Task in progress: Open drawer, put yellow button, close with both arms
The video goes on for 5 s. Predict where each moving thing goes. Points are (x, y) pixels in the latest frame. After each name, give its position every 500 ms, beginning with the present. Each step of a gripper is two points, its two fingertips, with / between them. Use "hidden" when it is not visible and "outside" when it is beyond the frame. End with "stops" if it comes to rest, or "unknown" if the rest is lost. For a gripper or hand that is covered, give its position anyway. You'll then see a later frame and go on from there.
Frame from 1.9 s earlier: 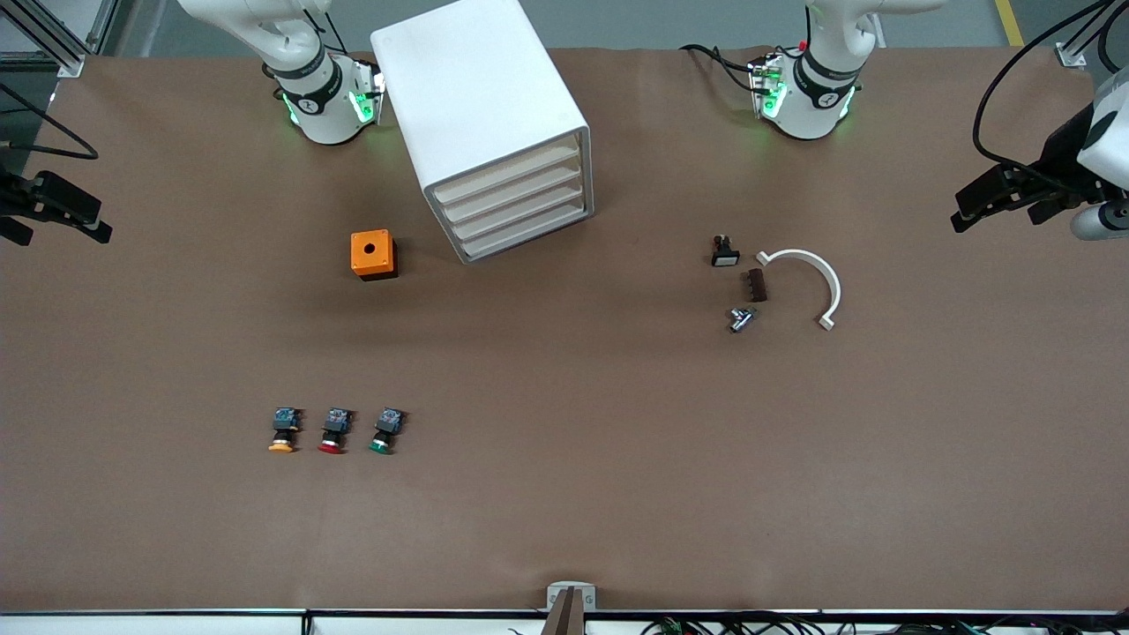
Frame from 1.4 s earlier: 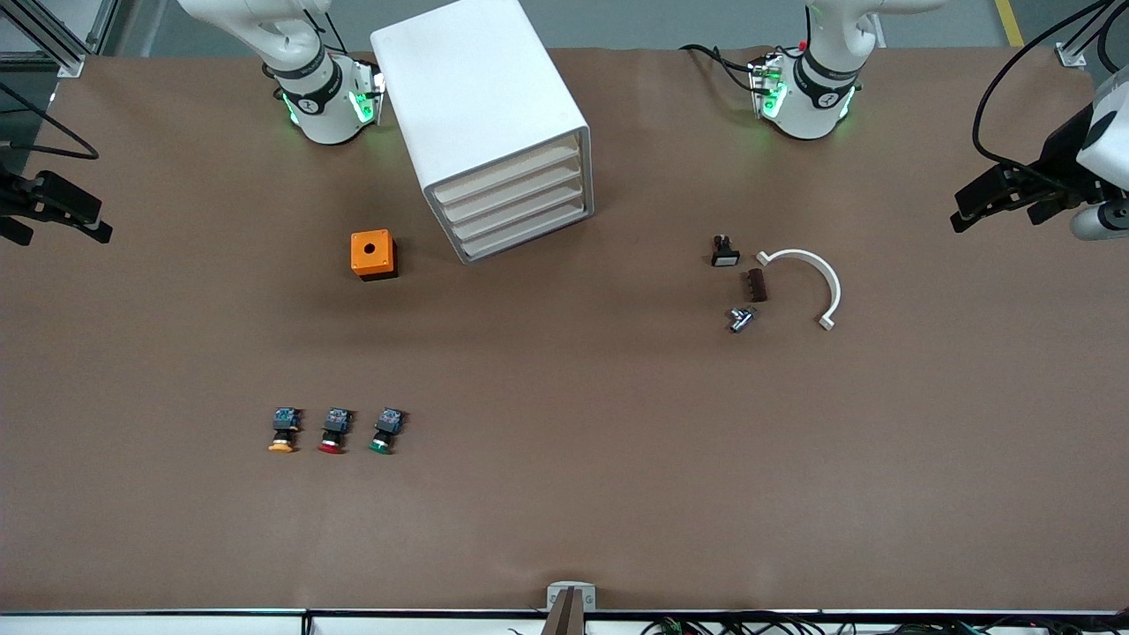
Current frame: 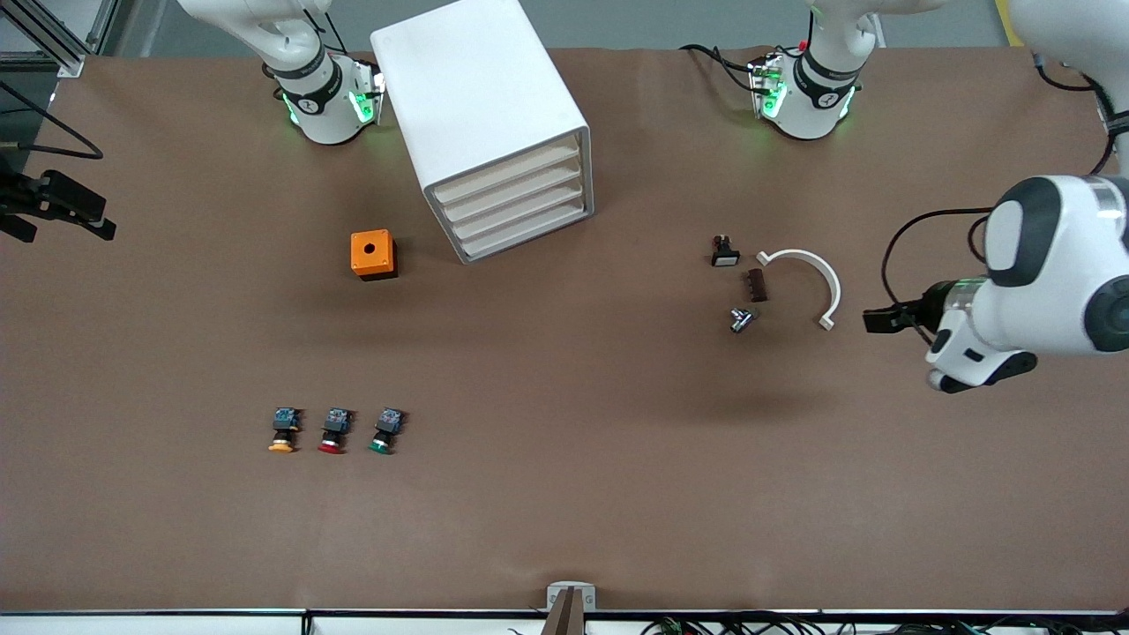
yellow push button: (284, 429) (284, 429) (284, 429) (284, 429) (284, 429) (284, 428) (284, 427) (284, 426) (311, 386) (352, 328) (412, 271)
white cabinet drawer: (482, 108) (482, 108) (482, 108) (482, 108) (482, 108) (482, 108) (482, 108) (482, 108) (486, 118) (492, 133) (504, 161)
robot's left gripper: (867, 317)/(921, 300) (782, 320)/(830, 296) (717, 304)/(758, 270) (656, 288)/(674, 238) (600, 251)/(604, 205) (568, 217)/(568, 182) (556, 186)/(555, 163) (549, 165)/(547, 150) (541, 146)/(541, 142) (545, 152)/(545, 149) (565, 189)/(565, 186)
robot's right gripper: (36, 235)/(111, 233) (35, 235)/(110, 233) (62, 269)/(133, 268) (123, 349)/(186, 348) (195, 405)/(247, 409) (237, 428)/(284, 433) (261, 422)/(305, 427) (278, 416)/(298, 418) (277, 378)/(298, 383) (334, 303)/(354, 316) (425, 246)/(443, 263)

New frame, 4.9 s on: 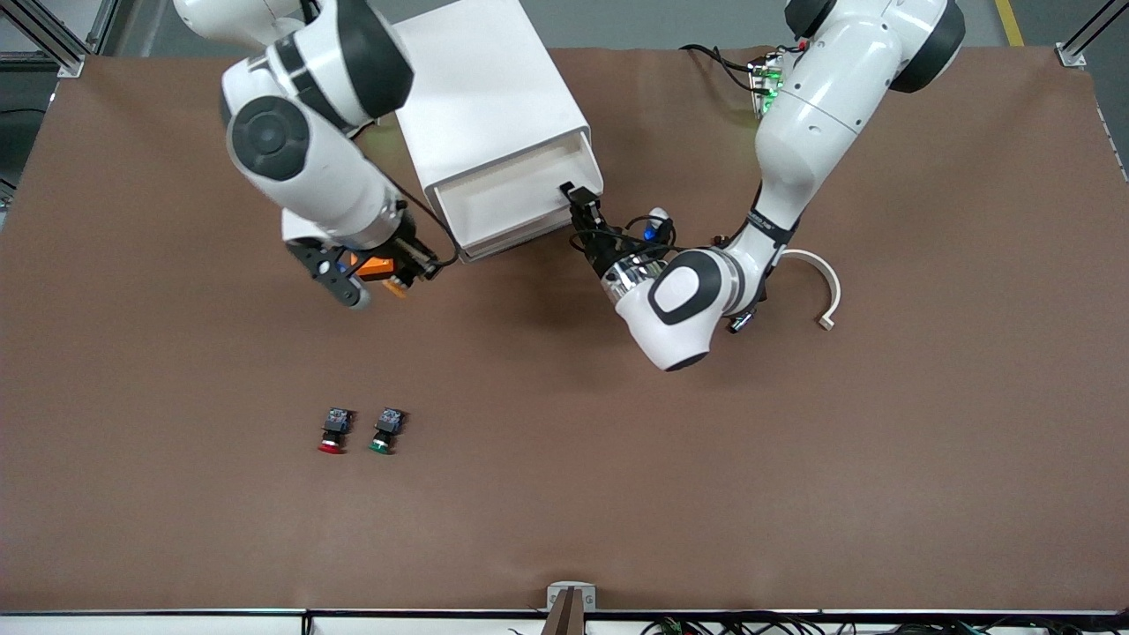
yellow push button: (402, 277) (479, 233) (537, 198) (562, 198) (567, 196) (568, 195) (568, 194) hidden hidden hidden hidden
white cabinet drawer: (503, 157) (515, 184) (517, 187) (517, 187) (517, 187) (517, 187) (516, 186) (515, 182) (512, 176) (496, 139) (485, 115)
robot's left gripper: (562, 184)/(562, 181) (581, 214)/(580, 208) (587, 241)/(595, 212) (601, 288)/(626, 243) (624, 338)/(655, 297) (607, 358)/(647, 325) (590, 336)/(634, 307) (554, 292)/(601, 269) (530, 256)/(578, 237) (514, 227)/(559, 206) (502, 208)/(545, 184)
robot's right gripper: (413, 253)/(432, 269) (491, 212)/(507, 230) (550, 180)/(563, 198) (575, 182)/(587, 199) (544, 190)/(578, 227) (416, 251)/(469, 274) (235, 292)/(296, 295) (114, 281)/(182, 281) (67, 277)/(137, 280) (53, 278)/(126, 281) (57, 262)/(129, 264)

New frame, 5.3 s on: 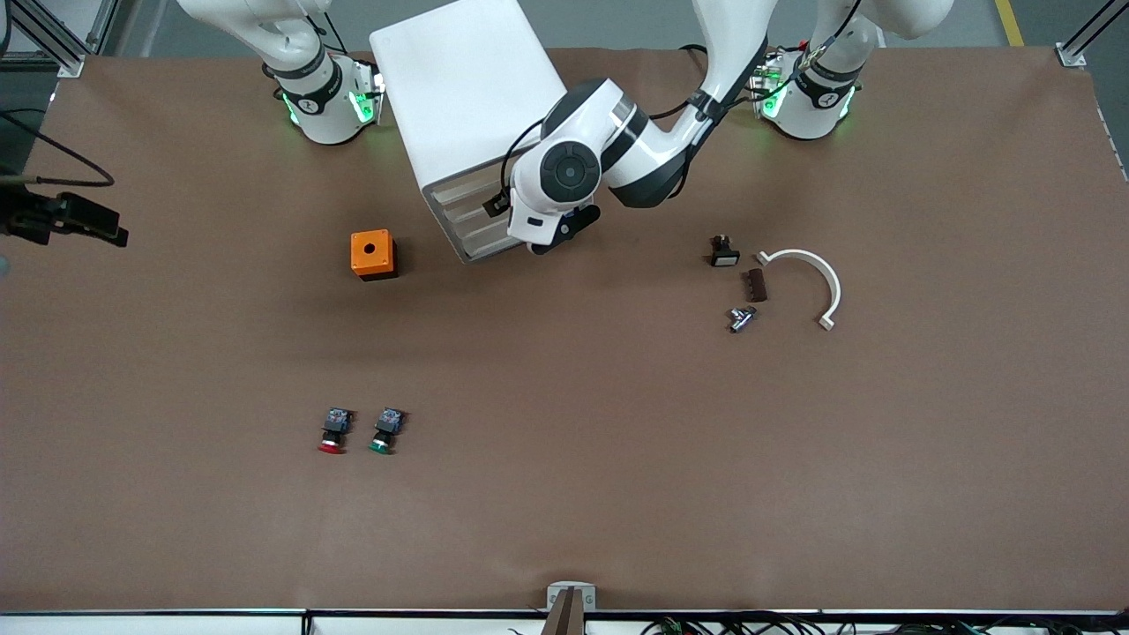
robot's left gripper: (498, 201)/(539, 175) (498, 201)/(538, 174) (514, 239)/(555, 210) (621, 272)/(669, 243) (814, 247)/(868, 232) (894, 243)/(957, 235) (913, 244)/(978, 237) (919, 235)/(984, 230) (930, 239)/(997, 234) (951, 230)/(1019, 224) (950, 223)/(1019, 217)
robot's right gripper: (50, 236)/(123, 238) (45, 216)/(118, 217) (39, 216)/(114, 217) (32, 218)/(108, 215) (34, 218)/(109, 214) (32, 215)/(107, 212) (31, 211)/(105, 208) (35, 211)/(109, 209) stops

